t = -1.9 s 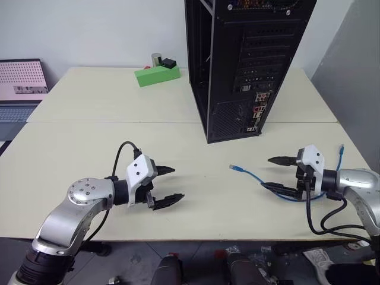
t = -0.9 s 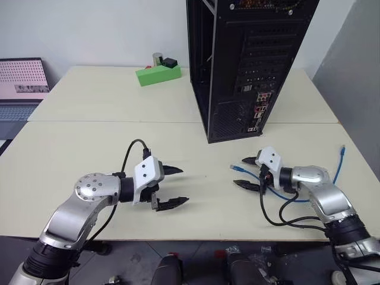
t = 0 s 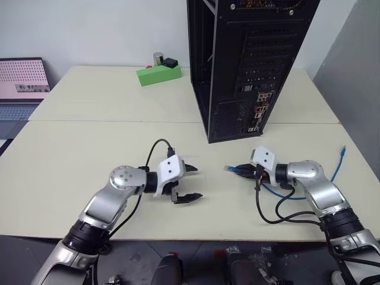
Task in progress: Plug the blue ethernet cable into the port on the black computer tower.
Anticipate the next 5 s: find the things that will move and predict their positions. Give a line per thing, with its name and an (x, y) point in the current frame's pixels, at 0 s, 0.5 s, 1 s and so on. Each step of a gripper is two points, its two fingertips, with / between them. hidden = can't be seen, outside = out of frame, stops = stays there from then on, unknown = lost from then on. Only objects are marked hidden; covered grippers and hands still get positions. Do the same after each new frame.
blue ethernet cable: (290, 181) (276, 183) (274, 185) (274, 185) (275, 183) (276, 182) (276, 182) (276, 181) (278, 181) (296, 166) (298, 162)
left gripper: (198, 170)/(203, 195) (208, 164)/(212, 189) (213, 175)/(214, 184) (215, 177)/(216, 182) (220, 173)/(217, 181) (223, 170)/(218, 179) (224, 169)/(220, 177) (225, 167)/(220, 176) (219, 157)/(221, 178) (216, 135)/(241, 145) (214, 125)/(240, 139)
right gripper: (235, 167)/(233, 171) (217, 173)/(216, 178) (217, 176)/(216, 182) (220, 177)/(220, 186) (233, 171)/(232, 184) (226, 172)/(224, 183) (225, 172)/(223, 179) (225, 172)/(224, 176) (230, 166)/(229, 170) (261, 125)/(259, 129) (266, 116)/(264, 119)

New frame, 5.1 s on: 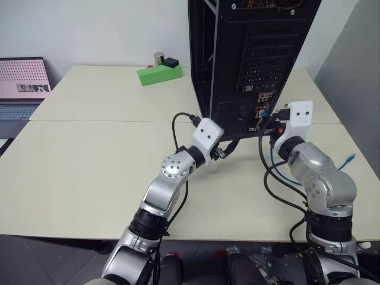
blue ethernet cable: (299, 161) (298, 159) (297, 158) (294, 157) (294, 157) (297, 158) (297, 158) (296, 157) (295, 157) stops
right gripper: (267, 115)/(265, 118) (265, 111)/(263, 114) (263, 110)/(262, 113) (261, 110)/(259, 113) (260, 110)/(258, 113) (265, 111)/(264, 114) (264, 113)/(262, 116) (262, 111)/(260, 114) (261, 110)/(259, 113) stops

